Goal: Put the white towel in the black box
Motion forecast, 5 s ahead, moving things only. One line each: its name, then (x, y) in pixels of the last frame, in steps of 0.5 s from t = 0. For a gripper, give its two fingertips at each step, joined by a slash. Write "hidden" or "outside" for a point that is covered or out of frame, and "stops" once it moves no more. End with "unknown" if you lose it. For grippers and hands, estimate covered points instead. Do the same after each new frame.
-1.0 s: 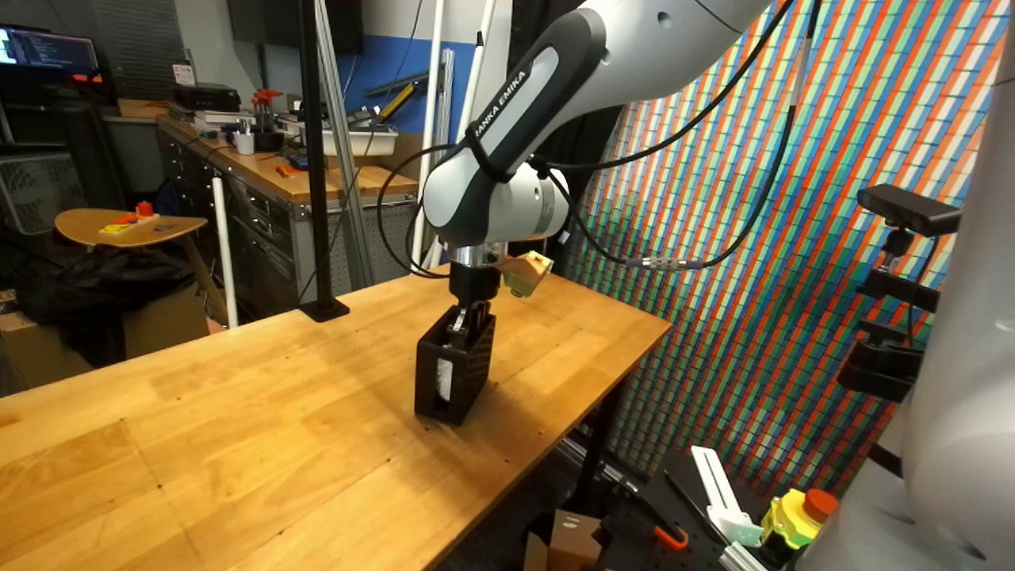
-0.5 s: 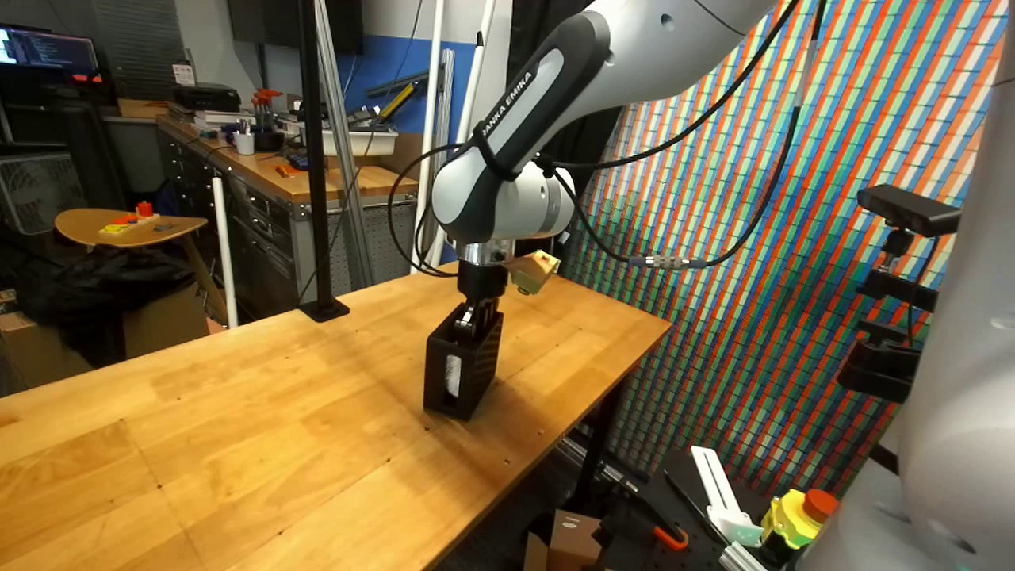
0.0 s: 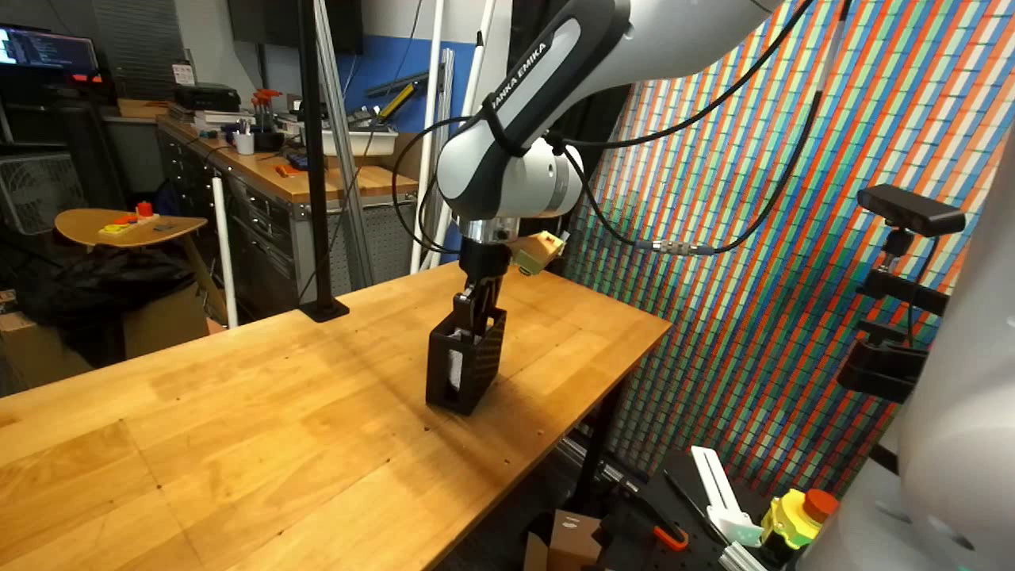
gripper: (479, 334)/(468, 346) (462, 322)/(462, 322) (452, 324)/(452, 324) (467, 332)/(466, 333) (474, 321)/(473, 321) (472, 324)/(472, 324) (473, 328)/(473, 329) (467, 349)/(467, 350) (462, 357)/(462, 358) (463, 356)/(463, 356) (469, 334)/(469, 334)

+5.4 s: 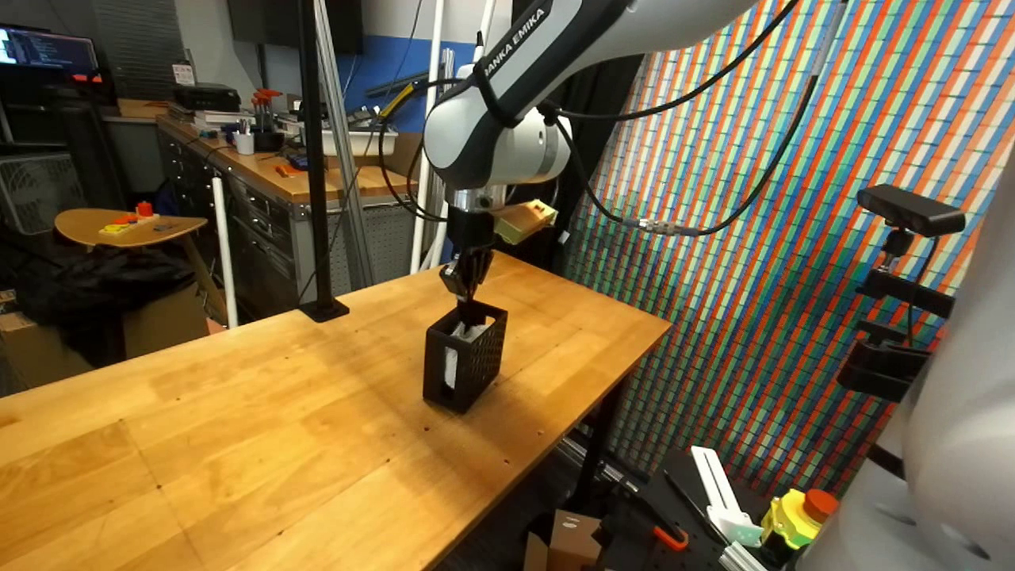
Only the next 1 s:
gripper: (465, 311)/(465, 311) (456, 289)/(456, 289) (457, 277)/(454, 279)

